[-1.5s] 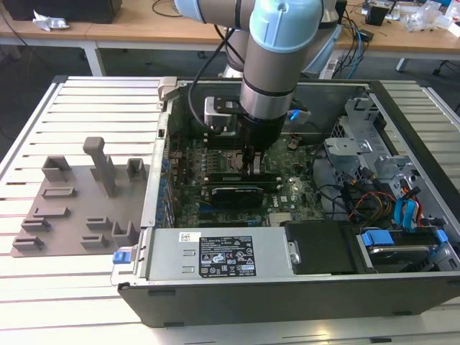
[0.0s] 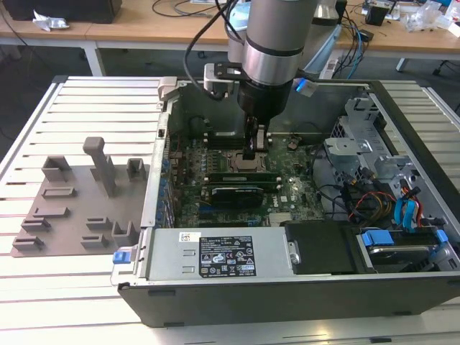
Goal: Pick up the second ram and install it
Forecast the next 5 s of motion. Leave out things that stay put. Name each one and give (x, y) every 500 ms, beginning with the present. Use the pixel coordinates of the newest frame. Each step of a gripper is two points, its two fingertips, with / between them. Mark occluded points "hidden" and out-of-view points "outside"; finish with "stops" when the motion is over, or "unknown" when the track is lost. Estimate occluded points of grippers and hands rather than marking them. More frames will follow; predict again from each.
black robot gripper: (249, 158)/(254, 151) (256, 159)/(261, 152) (262, 161)/(268, 153) (267, 164)/(273, 157) (270, 168)/(276, 162) (273, 173)/(278, 167) (269, 174)/(274, 168) (256, 172)/(262, 166) (232, 173)/(237, 167) (219, 174)/(225, 168) (225, 173)/(231, 167)

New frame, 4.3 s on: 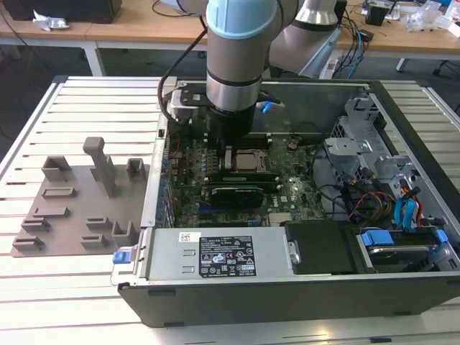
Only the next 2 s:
black robot gripper: (217, 174)/(223, 168) (223, 173)/(229, 167) (229, 172)/(235, 166) (235, 171)/(241, 165) (239, 170)/(244, 164)

